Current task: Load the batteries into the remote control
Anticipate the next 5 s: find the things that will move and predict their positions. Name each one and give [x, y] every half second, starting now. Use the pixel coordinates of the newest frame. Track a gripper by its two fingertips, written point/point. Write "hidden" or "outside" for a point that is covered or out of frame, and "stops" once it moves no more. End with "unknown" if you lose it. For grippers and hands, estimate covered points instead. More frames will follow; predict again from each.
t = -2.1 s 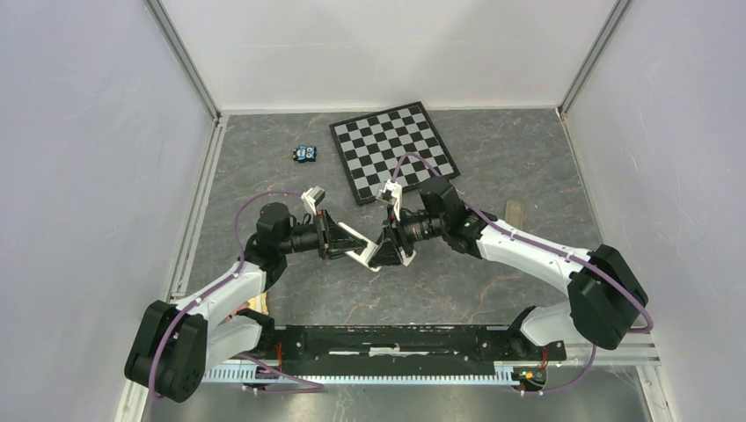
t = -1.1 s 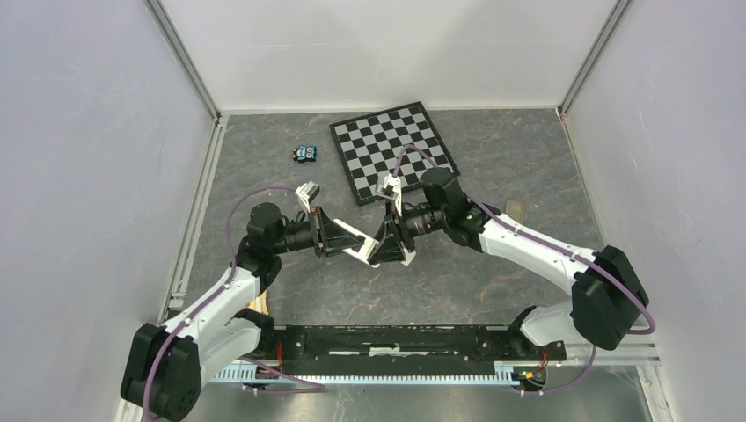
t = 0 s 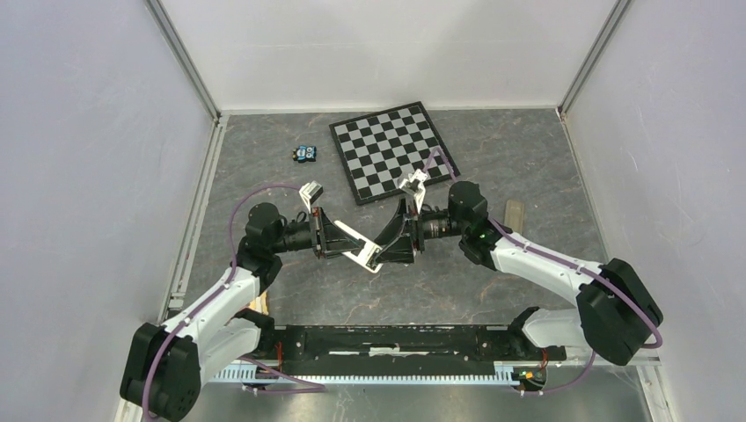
white remote control with red face: [357, 246] [356, 244] [356, 243] [349, 244] [335, 243] [332, 244] [333, 246] [342, 252] [349, 257] stops
small white battery cover: hidden [404, 258] [404, 258] [404, 258] [404, 258] [404, 258] [403, 258] [391, 259] [380, 265] [370, 269] [365, 268]
robot's left gripper: [363, 246]/[363, 245] [363, 244]/[363, 243] [362, 243]/[363, 242] [355, 245]/[356, 245] [338, 241]/[341, 240] [337, 245]/[340, 244] [337, 245]/[341, 244] [345, 252]/[347, 251] [351, 257]/[353, 255] stops
robot's right gripper: [375, 258]/[374, 243] [372, 257]/[373, 249] [374, 254]/[380, 235] [387, 230]/[405, 203] [405, 269]/[422, 246] [405, 266]/[417, 247] [404, 260]/[413, 248] [398, 259]/[405, 246] [382, 271]/[387, 256] [374, 277]/[377, 262] [369, 274]/[372, 259]

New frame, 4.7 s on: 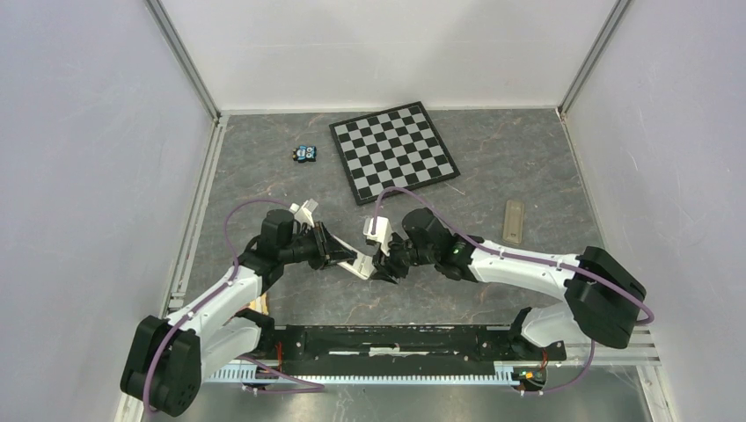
white remote control with red face: [351, 258] [351, 258] [351, 258] [351, 258] [350, 258] [349, 258] [348, 257] [346, 250] [346, 241] [345, 232] [348, 233]
small white battery cover: [366, 268] [365, 268] [364, 268] [364, 268] [363, 268] [361, 268] [360, 265] [360, 257] [361, 246] [361, 235] [365, 239]
robot's left gripper: [353, 257]/[355, 255] [353, 257]/[355, 255] [353, 257]/[355, 256] [352, 258]/[355, 256] [352, 258]/[355, 256] [352, 257]/[354, 256] [350, 256]/[353, 255] [350, 250]/[352, 248] [352, 239]/[352, 237] [351, 230]/[351, 228] [354, 233]/[355, 231]
robot's right gripper: [371, 275]/[374, 260] [369, 274]/[372, 259] [371, 271]/[373, 261] [370, 274]/[374, 261] [368, 274]/[374, 257] [366, 270]/[375, 253] [361, 262]/[377, 246] [362, 255]/[380, 244] [365, 244]/[376, 240] [361, 234]/[365, 232] [367, 248]/[377, 237]

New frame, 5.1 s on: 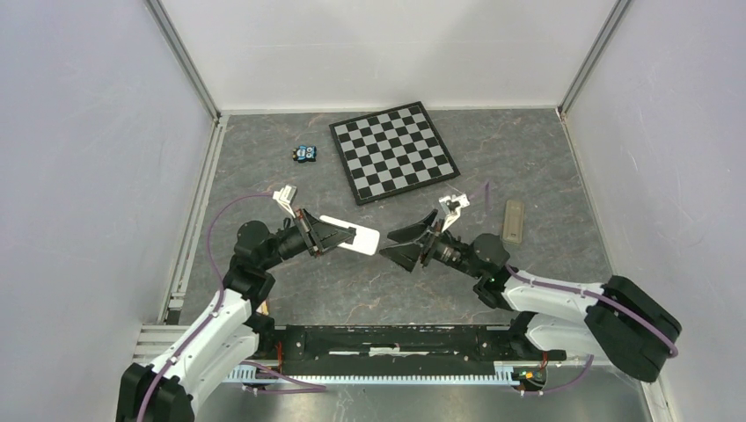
white remote control with red face: [349, 234] [351, 237] [349, 234] [349, 242] [346, 247] [369, 215] hidden hidden [481, 223] stops
small white battery cover: [366, 241] [368, 245] [366, 241] [364, 252] [361, 258] hidden hidden hidden hidden hidden hidden
robot's left gripper: [354, 233]/[355, 232] [356, 236]/[356, 236] [355, 232]/[355, 232] [357, 240]/[357, 240] [355, 247]/[355, 248] [337, 228]/[348, 234] [303, 229]/[326, 225] [303, 232]/[326, 227] [301, 235]/[325, 229] [281, 231]/[309, 222] [268, 227]/[299, 222]
robot's right gripper: [378, 250]/[387, 235] [379, 250]/[381, 242] [371, 248]/[371, 246] [363, 250]/[366, 235] [358, 260]/[357, 250] [367, 236]/[369, 233] [480, 208]/[483, 207] [494, 223]/[497, 222] [477, 232]/[491, 227] [464, 206]/[500, 203] [531, 196]/[570, 210]

